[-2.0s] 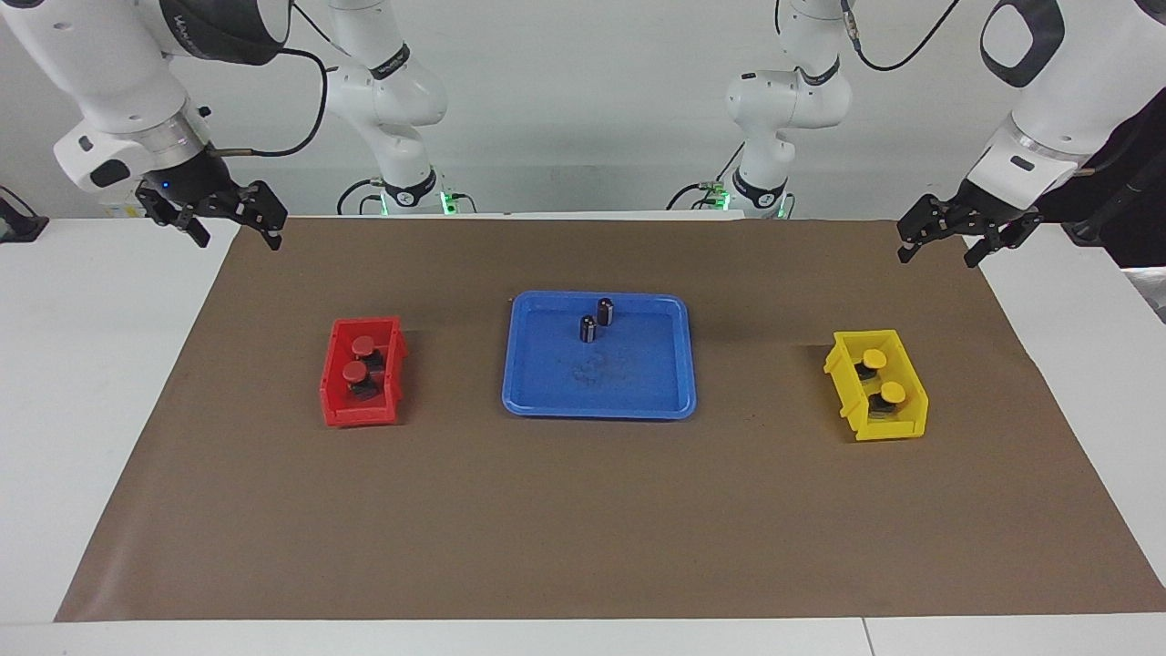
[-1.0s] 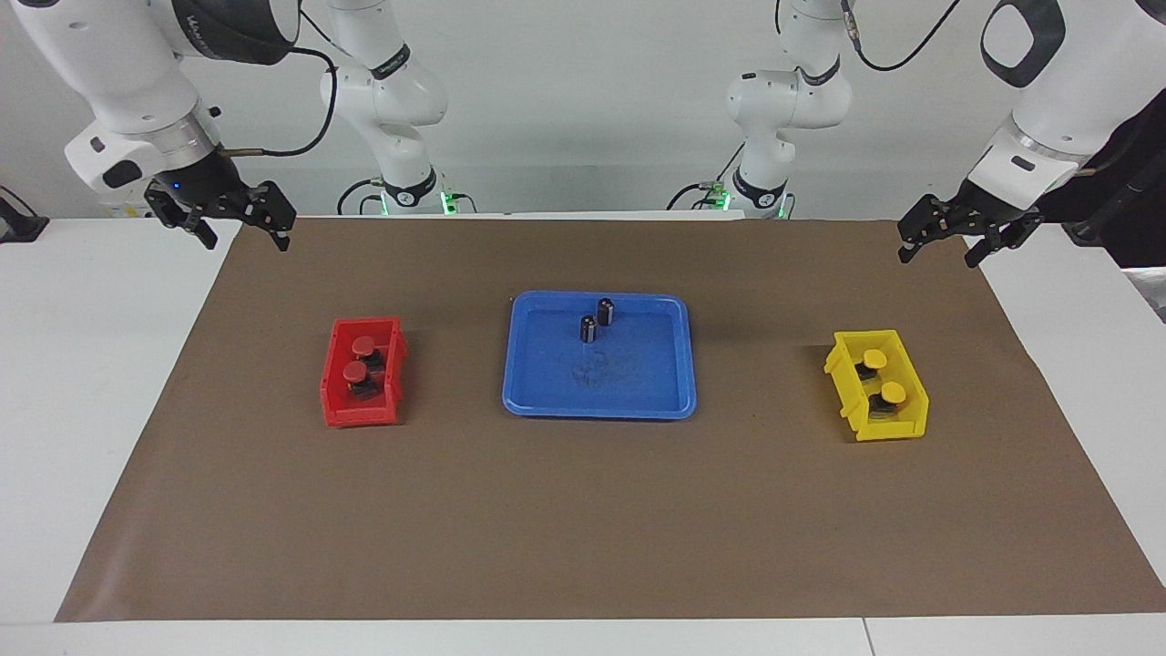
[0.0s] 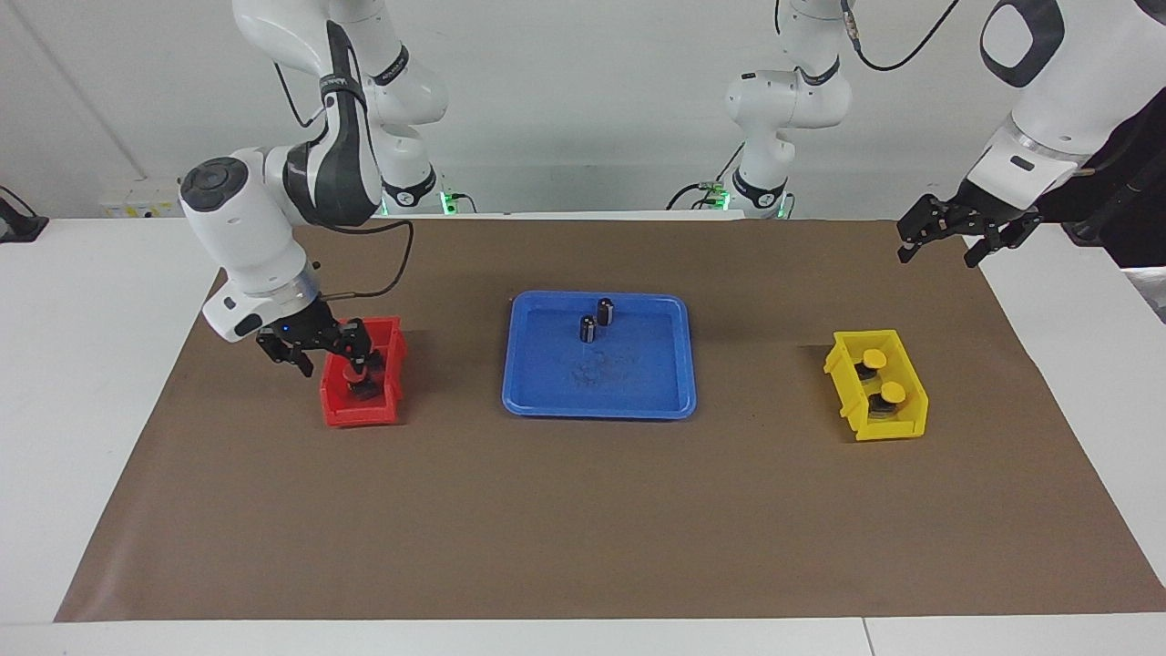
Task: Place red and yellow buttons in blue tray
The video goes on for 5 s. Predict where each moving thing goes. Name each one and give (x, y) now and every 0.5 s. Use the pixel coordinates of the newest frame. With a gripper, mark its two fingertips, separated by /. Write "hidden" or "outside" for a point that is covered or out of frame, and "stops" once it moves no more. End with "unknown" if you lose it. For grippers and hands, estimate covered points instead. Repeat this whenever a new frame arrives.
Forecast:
red push button: (359, 379) (359, 379) (359, 379) (359, 379) (361, 359) (546, 356) (582, 364) stops
yellow push button: (887, 397) (887, 397) (887, 397) (887, 397) (887, 397) (887, 397) (887, 397) (887, 397) (884, 383) (711, 366) (644, 357)
robot's left gripper: (909, 258)/(970, 262) (911, 262)/(969, 258) (912, 262)/(968, 257) (914, 261)/(973, 258) (919, 322)/(976, 318) (888, 387)/(927, 384) (885, 401)/(922, 397) (881, 404)/(913, 400) (893, 390)/(916, 388) (700, 372)/(722, 366) (636, 362)/(656, 357)
robot's right gripper: (311, 372)/(358, 370) (332, 380)/(370, 378) (338, 380)/(373, 378) (347, 378)/(370, 376) (343, 360)/(369, 357) (533, 354)/(557, 354) (576, 362)/(599, 362) (575, 365)/(599, 366) (512, 365)/(560, 369) (339, 320)/(386, 318) (341, 337)/(381, 334)

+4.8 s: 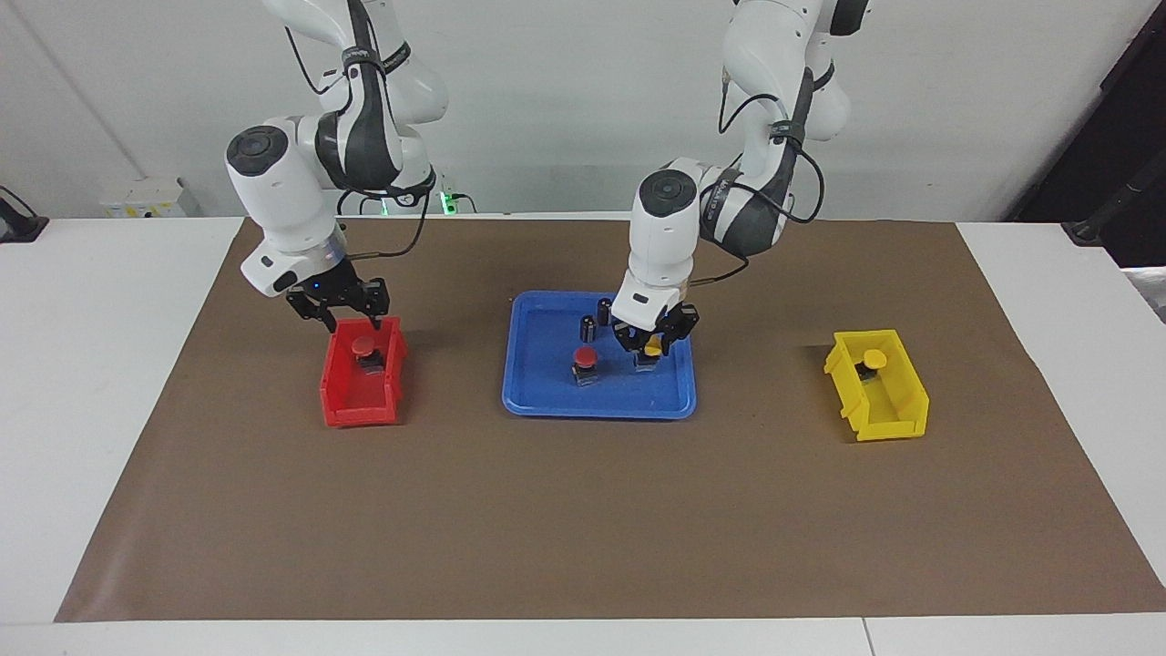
red push button: (366, 354) (366, 354) (366, 354) (366, 353) (418, 345) (508, 353) (532, 361) stops
robot's left gripper: (642, 359)/(662, 354) (628, 365)/(648, 360) (621, 368)/(651, 361) (672, 358)/(721, 344) (879, 307)/(938, 306) (880, 346)/(935, 344) (865, 373)/(904, 371) (871, 370)/(908, 367) (870, 367)/(906, 363) (864, 366)/(900, 363) (871, 370)/(892, 369)
robot's right gripper: (335, 329)/(377, 327) (348, 346)/(384, 344) (347, 351)/(381, 349) (354, 349)/(376, 347) (391, 341)/(416, 339) (504, 350)/(527, 349) (521, 358)/(543, 357) (525, 359)/(548, 358) (486, 356)/(539, 356) (282, 271)/(344, 279) (220, 230)/(285, 235)

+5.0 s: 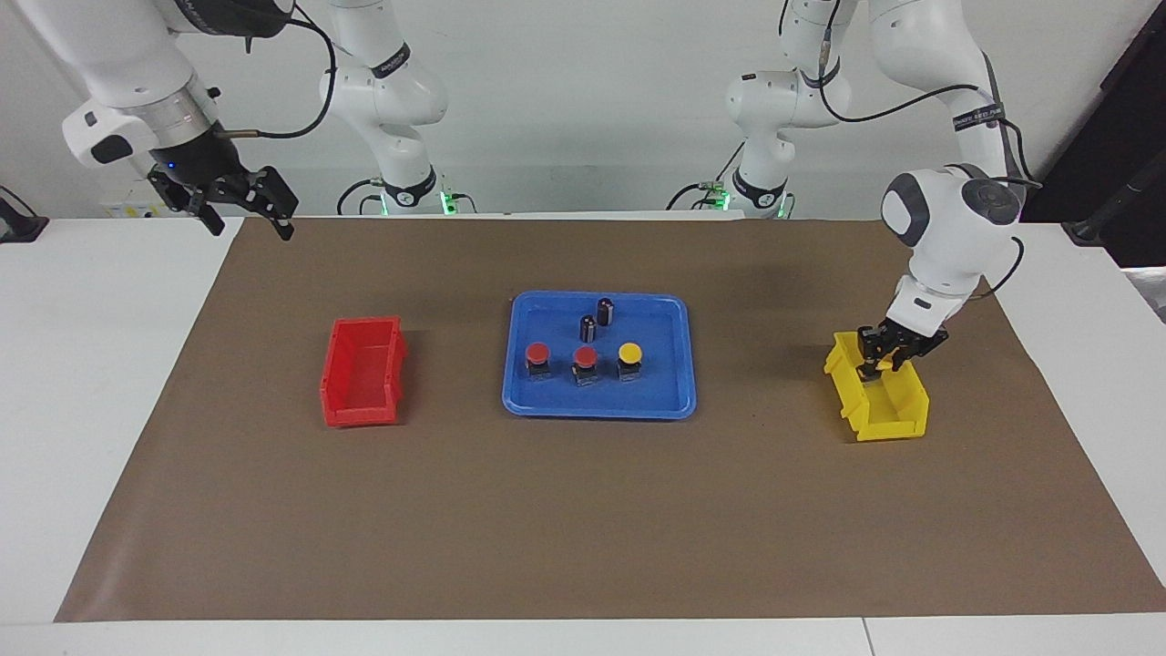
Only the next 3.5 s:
yellow push button: (873, 364) (823, 344) (690, 354) (670, 370) stops
robot's left gripper: (872, 370)/(893, 369) (822, 341)/(846, 337) (682, 357)/(704, 354) (663, 371)/(684, 367) (652, 368)/(692, 362) (718, 339)/(772, 333) (833, 311)/(890, 307) (899, 276)/(954, 268)

